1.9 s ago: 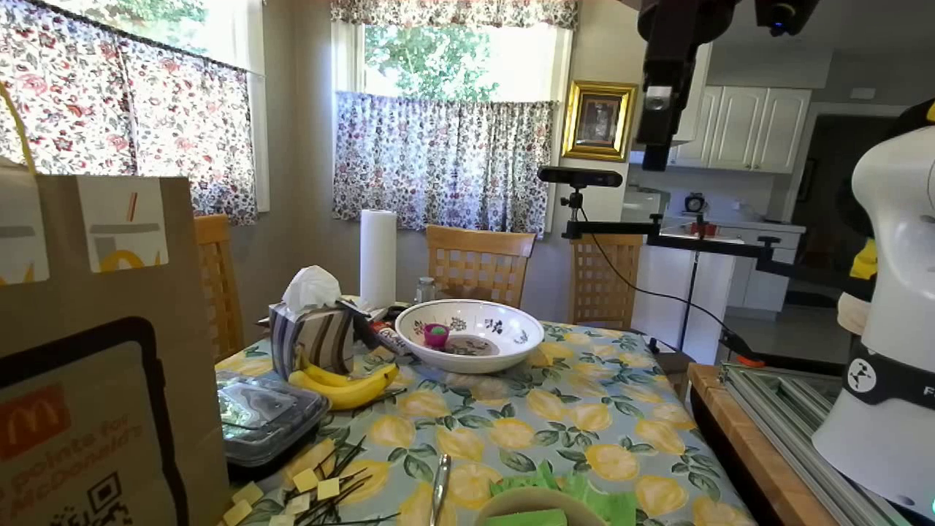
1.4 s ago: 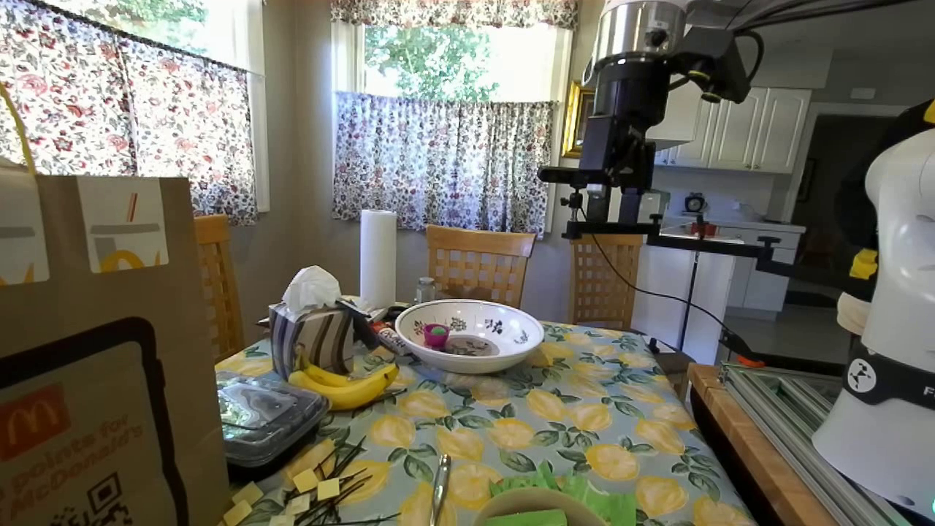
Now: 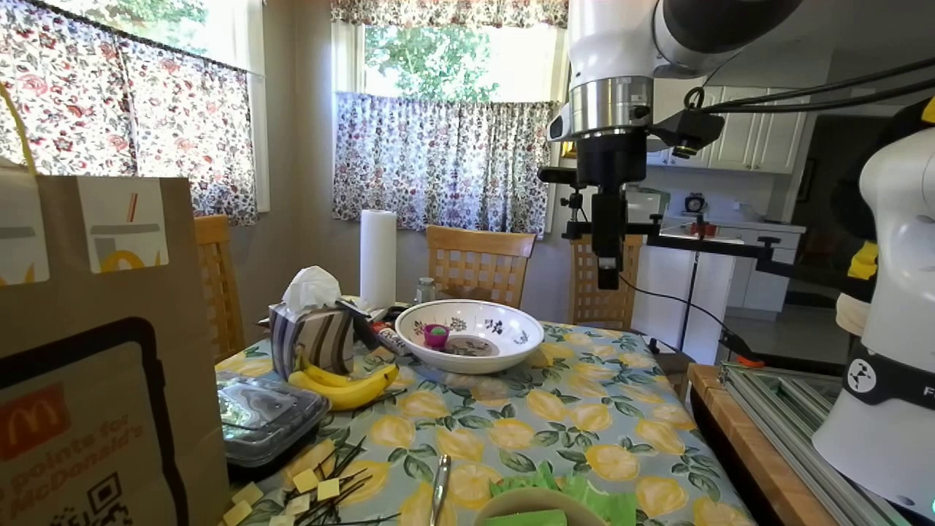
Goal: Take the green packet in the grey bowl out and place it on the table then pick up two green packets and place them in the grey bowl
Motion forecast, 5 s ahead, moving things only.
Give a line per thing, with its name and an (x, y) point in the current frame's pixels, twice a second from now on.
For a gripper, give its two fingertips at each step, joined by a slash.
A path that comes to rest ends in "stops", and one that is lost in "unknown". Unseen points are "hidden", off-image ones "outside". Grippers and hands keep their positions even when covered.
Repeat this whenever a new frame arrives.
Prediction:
gripper: (614, 272)/(608, 288) (588, 307)/(605, 344) (574, 332)/(608, 377) (561, 339)/(596, 385) (531, 389)/(579, 442) (529, 416)/(583, 469) (523, 422)/(575, 475) (524, 466)/outside (518, 494)/outside (519, 515)/outside outside

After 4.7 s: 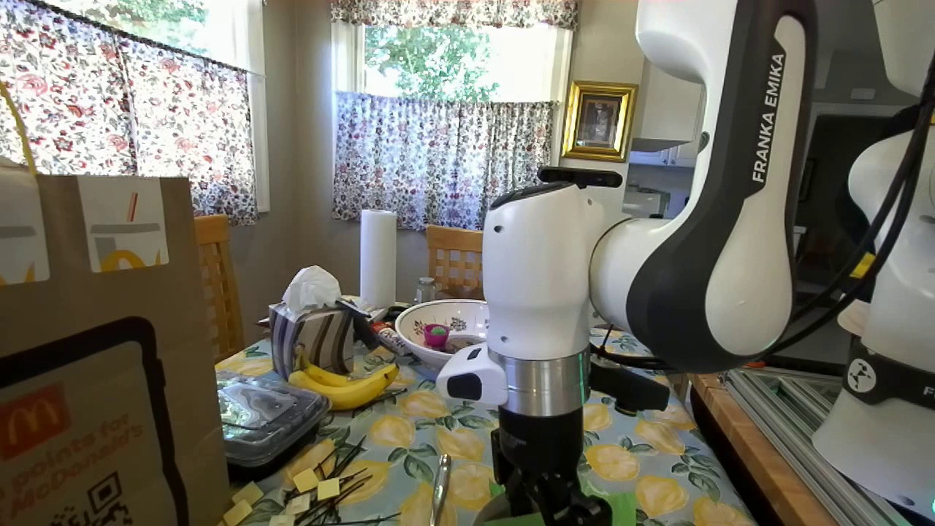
green packet: (523, 522) hidden (532, 503) (533, 452) (532, 384) (550, 382) (561, 412) (554, 432) (546, 452) (544, 460) (544, 460)
gripper: outside outside (531, 518)/outside (548, 426)/(557, 445) (540, 370)/(540, 383) (559, 371)/(556, 381) (566, 382)/(560, 394) (559, 379)/(555, 409) (536, 405)/(523, 436) (537, 423)/(506, 443) (550, 437)/(514, 455)

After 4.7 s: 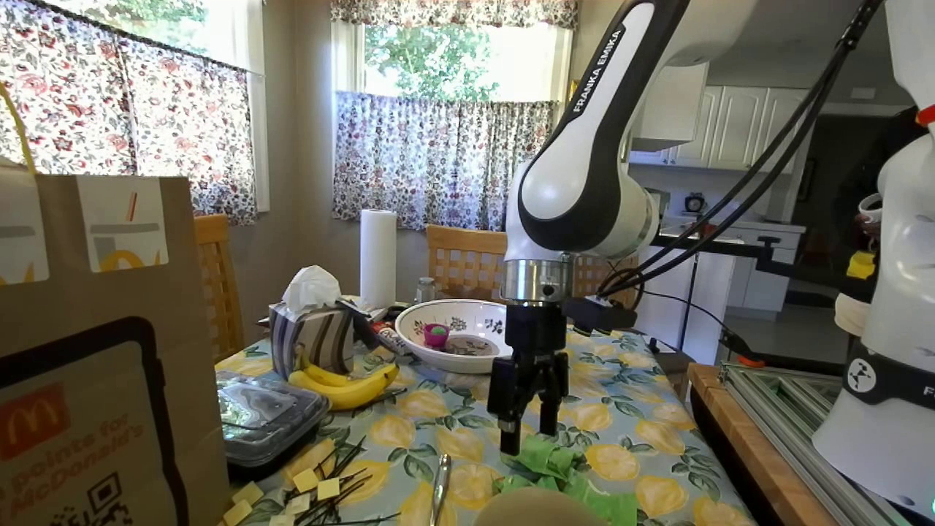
green packet: (544, 460) (544, 460) (544, 460) (544, 462) (544, 465) (546, 467) (558, 464) (565, 447) (545, 461) stops
green packet: (532, 487) (532, 487) (532, 487) (532, 487) (531, 486) (530, 483) (537, 471) (538, 461) (534, 481) stops
gripper: (548, 436)/(513, 454) (555, 432)/(515, 449) (550, 443)/(504, 462) (543, 467)/(497, 491) (534, 494)/(510, 510) (530, 494)/(518, 503) (556, 467)/(547, 479) (563, 436)/(557, 448) (578, 423)/(571, 466) (572, 404)/(552, 448) (557, 408)/(513, 423)

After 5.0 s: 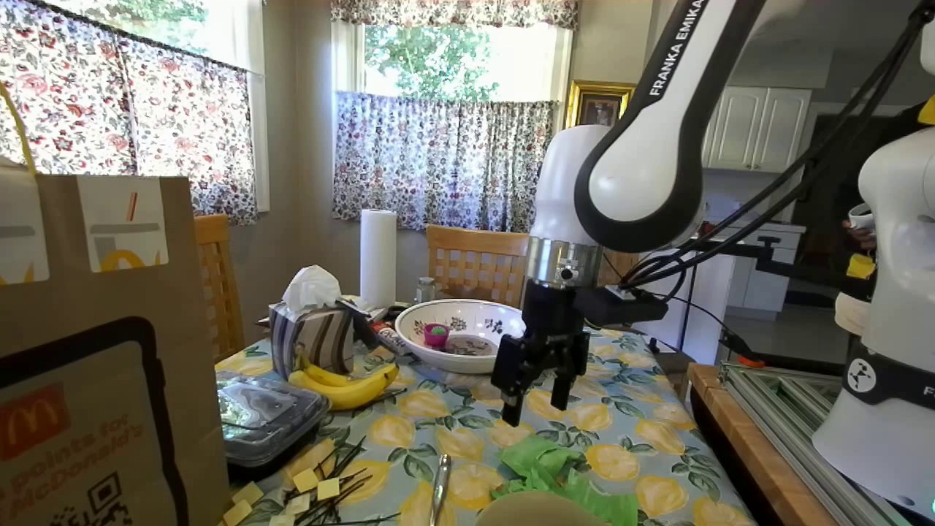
green packet: (542, 463) (543, 465) (543, 467) (542, 472) (549, 478) (578, 446) (574, 421) (571, 417) (576, 444) (580, 463) (575, 488)
green packet: (533, 484) (533, 484) (533, 484) (536, 485) (536, 485) (568, 459) (561, 432) (556, 433) (567, 466) (569, 487) (570, 508)
gripper: (557, 408)/(513, 423) (546, 442)/(495, 453) (561, 475)/(515, 496) (536, 492)/(514, 504) (543, 489)/(531, 498) (579, 453)/(571, 464) (569, 425)/(563, 436) (562, 424)/(557, 436) (570, 449)/(567, 465) (571, 467)/(570, 486) (568, 493)/(569, 516)

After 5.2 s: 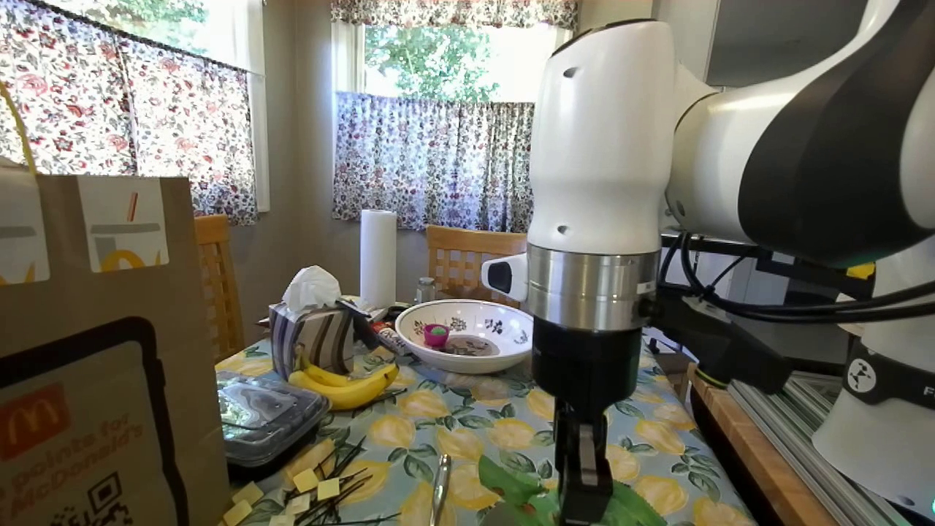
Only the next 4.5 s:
green packet: (570, 500) (540, 515) (531, 514) (524, 513) stops
green packet: (570, 517) (600, 523) (599, 522) (595, 522) hidden hidden hidden hidden hidden hidden
gripper: (570, 508)/outside outside outside (579, 521)/outside (575, 497)/outside (588, 449)/outside (564, 402)/(585, 473) (531, 391)/(542, 452) (554, 387)/(563, 443) unknown

